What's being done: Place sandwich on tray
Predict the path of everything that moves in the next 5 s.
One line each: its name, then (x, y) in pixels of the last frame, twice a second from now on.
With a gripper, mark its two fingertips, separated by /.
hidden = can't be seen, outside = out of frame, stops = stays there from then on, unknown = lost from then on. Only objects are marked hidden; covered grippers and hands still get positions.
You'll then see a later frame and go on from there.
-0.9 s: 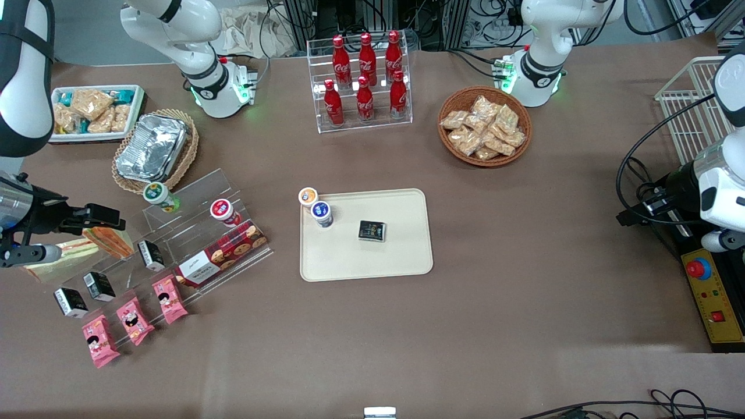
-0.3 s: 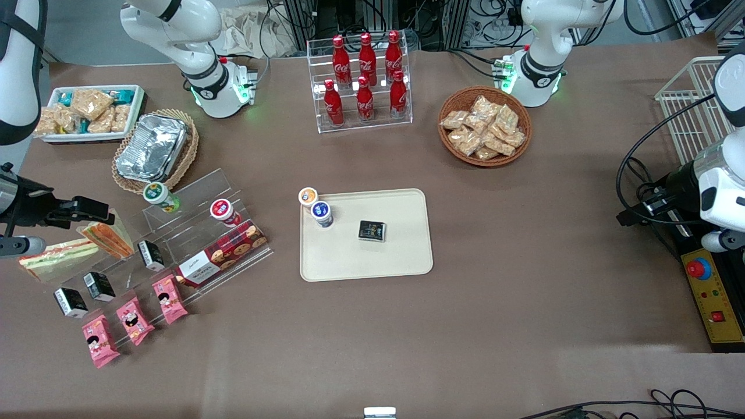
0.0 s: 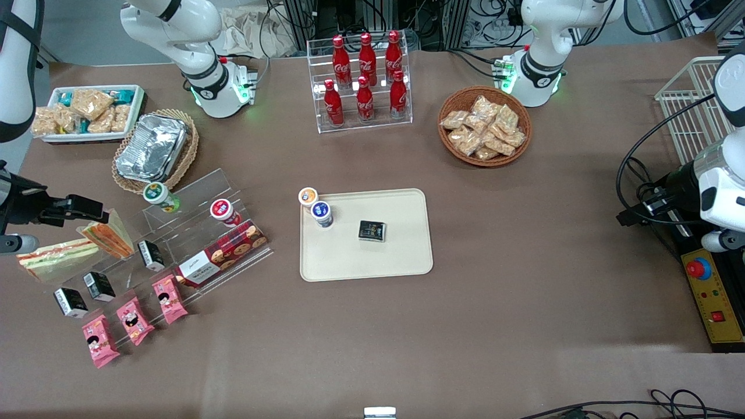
wrapped sandwich with green filling: (58, 258) (58, 258) (58, 258) (58, 258) (58, 258) (58, 258) (58, 258) (58, 258) (59, 255) (59, 243) (37, 247)
gripper: (66, 222)/(107, 219) (37, 218)/(77, 222) (4, 225)/(32, 246) (13, 231)/(30, 260) (23, 236)/(34, 266) (25, 242)/(34, 273) (33, 246)/(40, 276) (33, 247)/(40, 273) (39, 252)/(43, 266) (43, 244)/(47, 249) (13, 248)/(17, 252)

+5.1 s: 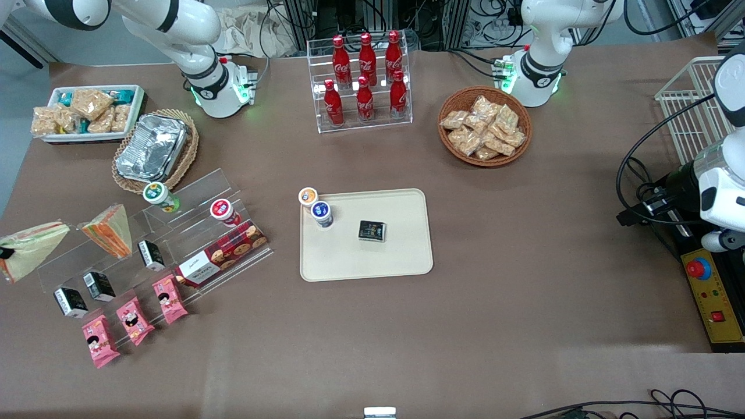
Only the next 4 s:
wrapped sandwich with green filling: (31, 248) (36, 262) (157, 250) (279, 238) (364, 234) (365, 250) stops
gripper: (6, 250)/(10, 254) (17, 260)/(24, 261) (134, 249)/(141, 247) (278, 219)/(284, 214) (356, 224)/(360, 219) (369, 245)/(371, 240) (369, 254)/(374, 239) (334, 263)/(354, 235) (260, 269)/(290, 242)

